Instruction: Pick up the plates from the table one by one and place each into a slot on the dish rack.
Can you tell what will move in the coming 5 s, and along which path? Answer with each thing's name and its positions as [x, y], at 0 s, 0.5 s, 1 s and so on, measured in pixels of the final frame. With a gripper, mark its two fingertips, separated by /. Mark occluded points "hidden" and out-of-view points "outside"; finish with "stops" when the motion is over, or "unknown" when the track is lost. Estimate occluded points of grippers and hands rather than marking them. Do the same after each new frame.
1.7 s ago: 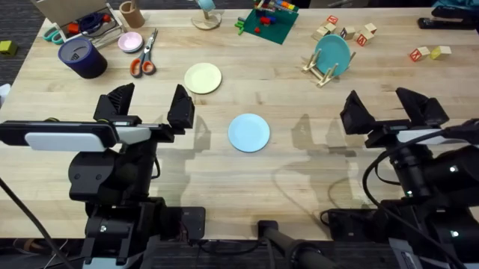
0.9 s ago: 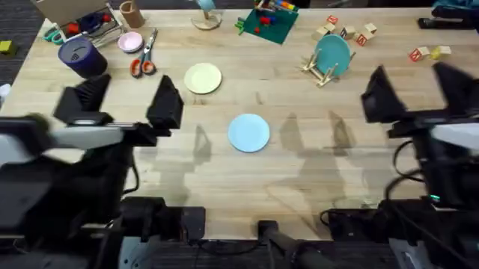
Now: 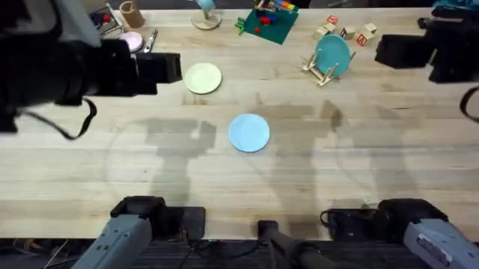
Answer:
robot's left gripper: [116, 65]/[166, 64] [130, 62]/[175, 61] [154, 56]/[155, 56] [164, 54]/[164, 54] [178, 64]/[178, 64] [186, 72]/[186, 72] [193, 75]/[193, 75] stops
robot's right gripper: [385, 45]/[438, 44] [375, 44]/[424, 43] [375, 44]/[424, 43] [375, 44]/[424, 43] [375, 44]/[424, 43] [375, 44]/[424, 43] [375, 44]/[424, 43] [375, 44]/[424, 43] [375, 44]/[424, 43] [375, 44]/[424, 43] [352, 40]/[392, 46]

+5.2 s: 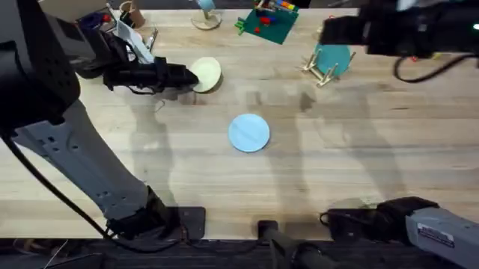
pale yellow plate: [204, 75] [204, 76] [205, 76] [205, 76] [205, 76] [205, 76] [204, 75] [204, 75] [230, 58] [287, 48] [330, 55]
robot's left gripper: [195, 78]/[195, 78] [195, 78]/[195, 78] [195, 77]/[195, 77] [195, 77]/[195, 77] [195, 77]/[195, 77] [195, 77]/[195, 77] [195, 77]/[195, 77] [194, 79]/[194, 79] [174, 65]/[174, 65] [185, 53]/[185, 53] [198, 90]/[198, 90]
robot's right gripper: [325, 38]/[363, 41] [275, 44]/[307, 45] [248, 42]/[277, 48] [224, 49]/[252, 55] [210, 58]/[235, 66] [198, 68]/[220, 76] [209, 75]/[210, 75] [210, 76]/[210, 76] [237, 58]/[237, 58] [296, 49]/[296, 49] [351, 65]/[351, 65]

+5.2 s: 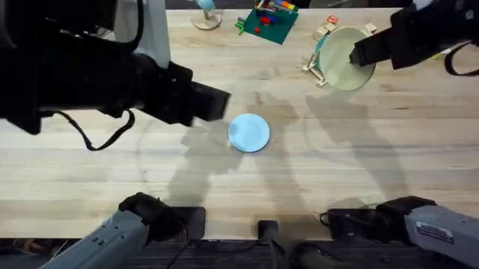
pale yellow plate: [347, 58] [364, 41] [379, 8] [379, 8] [357, 24] [338, 36] [333, 40] [329, 48] [328, 53] [326, 59] [326, 59]
robot's right gripper: [356, 58]/[356, 58] [376, 37]/[376, 37] outside [386, 1]/[386, 0] [360, 19]/[360, 19] [344, 33]/[344, 33] [338, 37]/[338, 37] [334, 44]/[334, 44] [333, 45]/[336, 43] [333, 47]/[336, 45] [354, 34]/[372, 23]

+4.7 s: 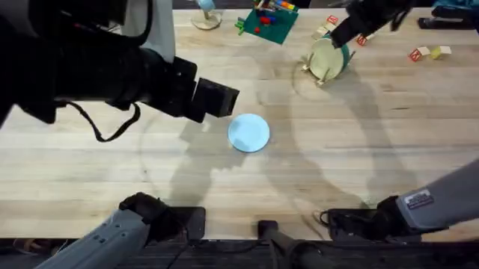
robot's left gripper: [177, 78]/[222, 94] [177, 78]/[222, 94] [176, 83]/[220, 99] [197, 91]/[199, 91] [201, 95]/[201, 95] [219, 107]/[219, 107] [226, 115]/[226, 115] [237, 120]/[237, 120] stops
robot's right gripper: [337, 44]/[343, 41] [352, 40]/[390, 16] [346, 73]/[383, 48] [340, 105]/[375, 87] stops

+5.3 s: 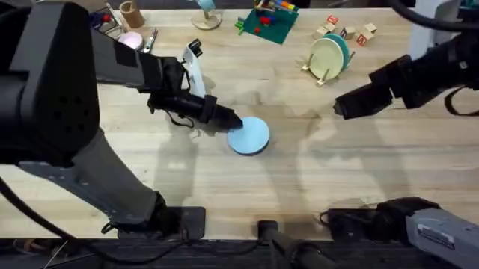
light blue plate: [249, 134] [248, 133] [248, 132] [247, 132] [247, 132] [247, 132] [247, 132] [246, 132] [251, 125] [259, 111] [268, 97]
robot's left gripper: [241, 121]/[241, 121] [239, 122]/[239, 122] [240, 121]/[240, 121] [240, 121]/[240, 121] [240, 121]/[240, 121] [240, 121]/[240, 121] [240, 121]/[240, 121] [240, 121]/[240, 121] [240, 121]/[240, 121] [239, 121]/[239, 121] [227, 107]/[227, 107]
robot's right gripper: [338, 107]/[372, 89] [339, 107]/[372, 89] [340, 106]/[375, 90] [321, 100]/[354, 102] [290, 115]/[316, 122] [272, 124]/[297, 136] [253, 124]/[277, 139] [247, 129]/[262, 138] [257, 137]/[257, 137] [258, 134]/[258, 135] [273, 101]/[273, 101]

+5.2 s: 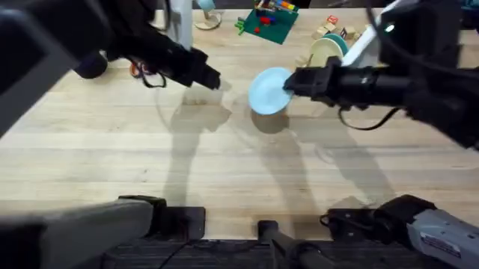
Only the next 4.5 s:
light blue plate: [272, 90] [329, 59] [362, 32] [372, 13] [373, 4] [368, 8] [359, 21] [351, 29] [344, 36] [337, 43]
robot's left gripper: [217, 83]/[217, 83] [194, 67]/[195, 68] [158, 50]/[203, 76] [156, 51]/[202, 76] stops
robot's right gripper: [288, 87]/[288, 87] [350, 50]/[350, 50] [383, 21]/[383, 21] outside outside outside [370, 7]/[370, 7] [357, 23]/[357, 23] [354, 26]/[354, 26] [352, 27]/[357, 24]

